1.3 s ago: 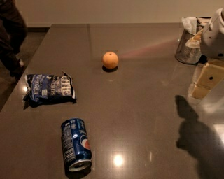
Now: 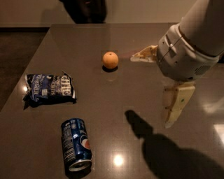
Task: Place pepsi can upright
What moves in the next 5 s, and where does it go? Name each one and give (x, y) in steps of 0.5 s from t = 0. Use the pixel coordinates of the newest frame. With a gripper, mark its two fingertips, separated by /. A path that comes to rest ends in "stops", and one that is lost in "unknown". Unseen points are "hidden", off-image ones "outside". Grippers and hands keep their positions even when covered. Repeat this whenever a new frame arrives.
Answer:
robot gripper: (131, 59)/(167, 127) (105, 74)/(152, 133) (79, 88)/(137, 140) (57, 103)/(124, 144) (51, 112)/(120, 142) (50, 119)/(120, 139) (52, 131)/(124, 142) (53, 145)/(124, 147) (51, 154)/(121, 150) (52, 162)/(107, 155) (55, 161)/(99, 155)

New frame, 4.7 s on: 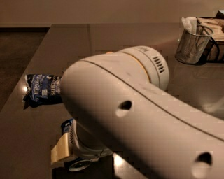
blue Pepsi can: (76, 145) (77, 142) (77, 140) (81, 125) (90, 110) (102, 101) (110, 97) (108, 98) (107, 99) stops
robot gripper: (52, 164)/(102, 157) (56, 159)/(98, 155) (61, 153)/(93, 152) (62, 132)/(92, 139) (72, 107)/(97, 126) (85, 91)/(101, 114) (97, 81)/(105, 104) (100, 81)/(103, 103) (103, 80)/(100, 102) (104, 79)/(100, 102) (105, 81)/(101, 105)

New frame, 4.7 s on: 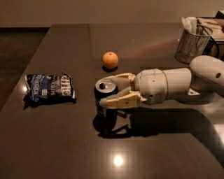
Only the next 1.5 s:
robot gripper: (104, 79)/(100, 103) (105, 81)/(102, 106) (105, 79)/(104, 113) (105, 76)/(106, 118)

